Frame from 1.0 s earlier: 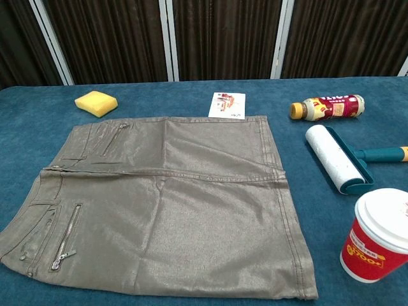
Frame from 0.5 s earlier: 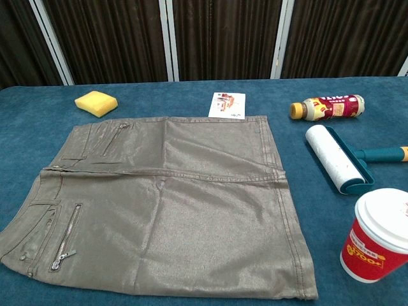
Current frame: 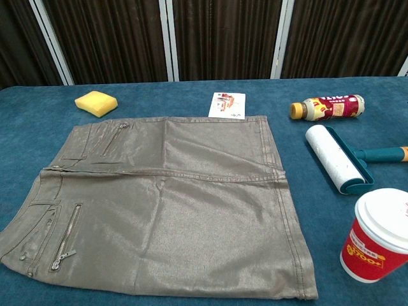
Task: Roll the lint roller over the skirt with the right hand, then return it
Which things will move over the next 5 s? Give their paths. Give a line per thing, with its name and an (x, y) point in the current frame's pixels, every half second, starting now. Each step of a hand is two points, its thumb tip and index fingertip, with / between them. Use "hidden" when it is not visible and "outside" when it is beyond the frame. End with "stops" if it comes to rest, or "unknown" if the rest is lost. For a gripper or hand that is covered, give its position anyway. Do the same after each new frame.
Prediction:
teal lint roller: (349, 158) (349, 158) (348, 157) (335, 146) (280, 142) (224, 163) (203, 190) (241, 163) (232, 175) (197, 210) (204, 207)
right robot hand: outside (398, 164)/(367, 131) (384, 163)/(359, 144) (373, 140)/(357, 128) (317, 126)/(300, 115) (260, 132)/(242, 124) (237, 153)/(218, 146) (273, 130)/(255, 124) (265, 140)/(245, 134) (231, 168)/(210, 161) (238, 166)/(215, 159)

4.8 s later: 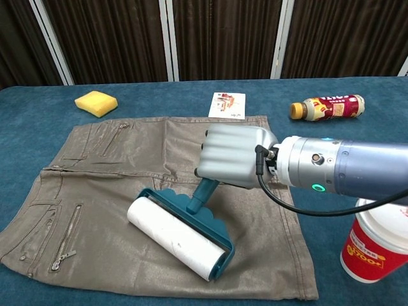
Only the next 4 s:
teal lint roller: (186, 226) (231, 180) (254, 164) (213, 211) (215, 208) (272, 163) (311, 151) (336, 149) (335, 150)
right robot hand: (221, 181)/(198, 174) (264, 142)/(242, 137) (288, 131)/(268, 126) (249, 171)/(226, 164) (249, 168)/(227, 161) (305, 134)/(286, 127) (359, 137)/(321, 112) (398, 148)/(341, 105) outside

